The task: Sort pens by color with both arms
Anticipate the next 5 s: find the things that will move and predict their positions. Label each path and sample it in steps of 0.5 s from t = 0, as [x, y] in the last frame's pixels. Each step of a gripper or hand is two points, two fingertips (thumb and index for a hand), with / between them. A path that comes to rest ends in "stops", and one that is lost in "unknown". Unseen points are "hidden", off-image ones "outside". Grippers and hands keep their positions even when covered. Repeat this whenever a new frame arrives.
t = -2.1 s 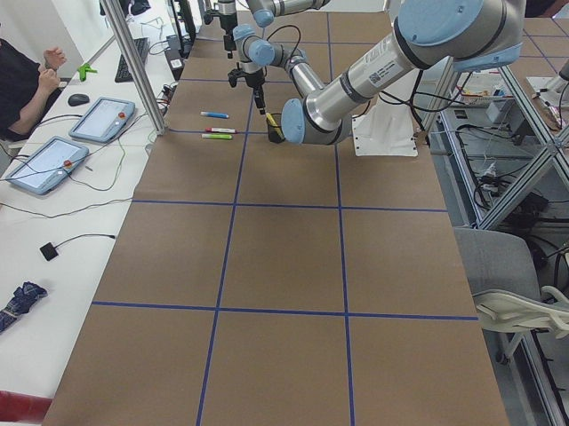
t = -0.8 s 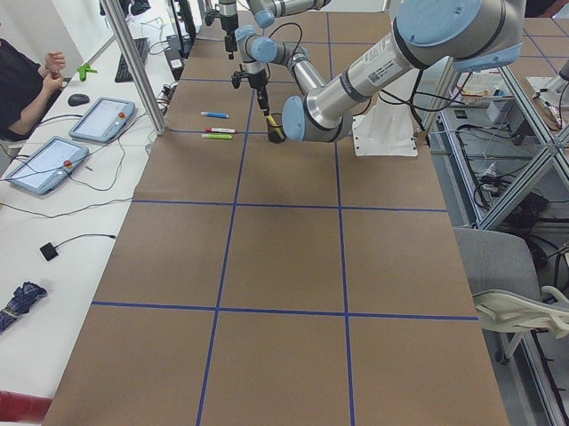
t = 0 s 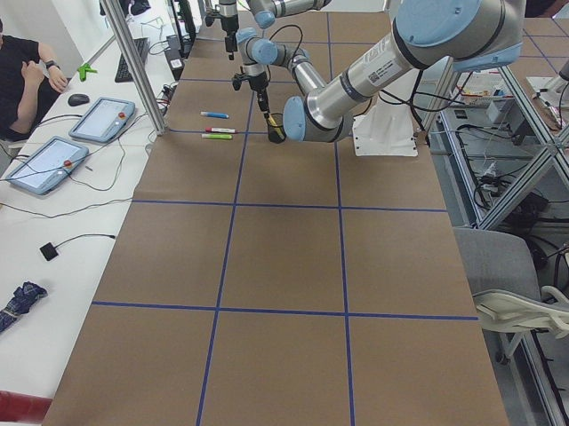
yellow marker pen: [276, 127] [276, 128] [277, 126] [276, 120] [269, 99] [259, 86] [232, 99] [205, 112] [181, 125] [190, 130] [198, 134]
human hand on the left: [33, 63]/[25, 62] [53, 65]/[58, 68] [57, 74]/[65, 77] [60, 84]/[67, 86] [62, 89]/[68, 93] [63, 94]/[68, 99] stops
human hand on the right: [65, 82]/[65, 90] [66, 80]/[66, 88] [66, 75]/[69, 81] [67, 71]/[74, 74] [76, 69]/[83, 70] [83, 67]/[90, 67] stops
robot's left gripper: [268, 118]/[269, 114] [269, 117]/[269, 115] [268, 117]/[268, 115] [270, 110]/[270, 108] [271, 92]/[272, 90] [254, 66]/[254, 64] [218, 76]/[219, 73] [194, 97]/[194, 93] [188, 123]/[187, 119] [198, 133]/[198, 129] [204, 131]/[203, 127]

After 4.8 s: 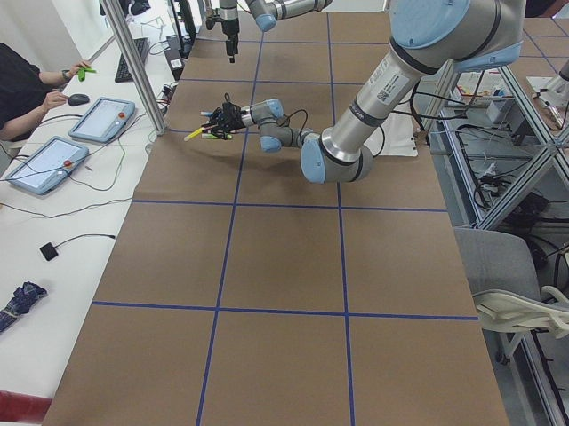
yellow marker pen: [196, 133] [201, 136] [204, 138] [207, 140] stops
human hand on the left: [63, 94]/[68, 99] [63, 94]/[68, 99] [63, 94]/[68, 99] [63, 94]/[68, 99] [56, 79]/[63, 82] outside outside [84, 64]/[92, 61] [86, 66]/[94, 66] [85, 66]/[93, 67] [81, 63]/[88, 63]
robot's left gripper: [203, 131]/[202, 127] [205, 131]/[205, 125] [210, 119]/[212, 101] [203, 131]/[205, 116] [198, 164]/[207, 149] [186, 217]/[201, 199] [193, 269]/[211, 246] [212, 299]/[227, 273] [225, 302]/[234, 272] stops
robot's right gripper: [233, 63]/[237, 55] [233, 63]/[237, 54] [232, 60]/[235, 52] [233, 53]/[236, 46] [234, 40]/[238, 32] [244, 22]/[246, 14] [264, 10]/[265, 3] [276, 7]/[279, 1] stops

